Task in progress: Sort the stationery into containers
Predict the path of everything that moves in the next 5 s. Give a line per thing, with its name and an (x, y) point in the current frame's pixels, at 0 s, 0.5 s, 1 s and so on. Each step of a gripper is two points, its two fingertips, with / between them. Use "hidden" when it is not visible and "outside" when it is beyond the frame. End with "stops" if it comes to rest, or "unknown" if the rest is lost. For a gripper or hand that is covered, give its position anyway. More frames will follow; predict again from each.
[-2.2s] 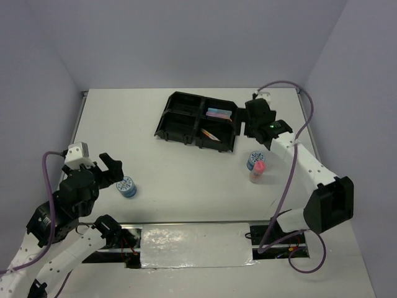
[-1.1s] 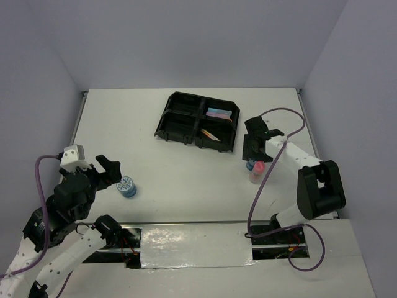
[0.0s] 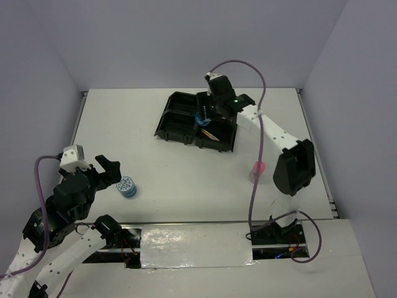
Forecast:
blue jar with patterned lid: (203, 117) (185, 120) (189, 124) (191, 130) (189, 133) (189, 133) (189, 133) (189, 133) (189, 133) hidden (189, 133)
blue jar with patterned lid: (127, 187) (127, 187) (127, 187) (127, 187) (127, 187) (127, 187) (127, 187) (127, 187) (133, 179) (163, 127) (176, 118)
robot's left gripper: (95, 168)/(118, 162) (94, 168)/(117, 162) (95, 168)/(118, 162) (94, 168)/(117, 162) (94, 168)/(117, 162) (74, 179)/(93, 166) (72, 180)/(91, 167) (73, 179)/(92, 167) (74, 178)/(94, 167) (75, 176)/(94, 165) (78, 175)/(98, 165)
robot's right gripper: (199, 116)/(214, 113) (181, 120)/(194, 116) (184, 126)/(196, 121) (185, 133)/(197, 128) (176, 133)/(194, 125) (132, 184)/(147, 168) (123, 199)/(135, 181) (119, 192)/(128, 179) (125, 185)/(134, 172) (170, 109)/(183, 103) (165, 122)/(177, 115)

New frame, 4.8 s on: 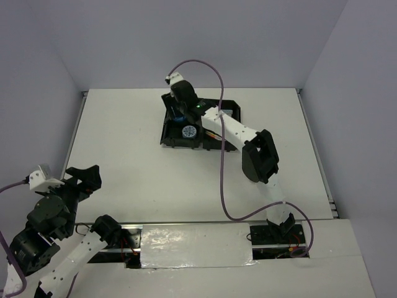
blue jar with patterned lid: (178, 112) (174, 124) (176, 129) stops
pink-capped bottle: hidden hidden hidden hidden hidden (257, 172) (257, 172) hidden hidden (181, 86) (184, 95)
robot's left gripper: (76, 176)/(96, 165) (78, 175)/(98, 165) (78, 175)/(98, 165) (78, 175)/(98, 165) (100, 165)/(123, 160) (207, 168)/(224, 180) (253, 160)/(268, 176) (254, 156)/(264, 165) (255, 161)/(263, 168) (215, 95)/(227, 95) (174, 83)/(184, 80)
robot's right gripper: (170, 111)/(183, 105) (165, 124)/(177, 117) (169, 128)/(181, 121) (167, 127)/(183, 118) (198, 114)/(221, 109) (249, 145)/(272, 145) (257, 155)/(279, 151) (267, 155)/(289, 151) (268, 154)/(290, 150) (266, 154)/(288, 150) (253, 155)/(274, 150)

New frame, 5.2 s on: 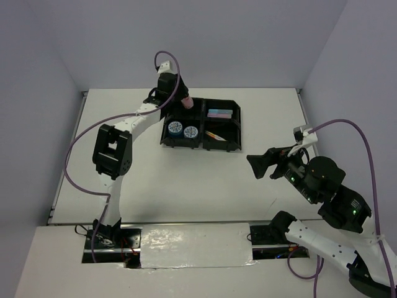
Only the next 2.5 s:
pink-capped bottle: (185, 99) (192, 107) (196, 108) stops
robot's left gripper: (177, 91)/(186, 88) (185, 99)/(194, 97) (187, 104)/(205, 103) (158, 80)/(181, 76) (74, 146)/(98, 135) (71, 172)/(95, 162)
robot's right gripper: (247, 154)/(268, 148) (239, 154)/(260, 148) (238, 155)/(258, 148) (243, 150)/(265, 145) (285, 150)/(309, 150) (285, 165)/(308, 164)

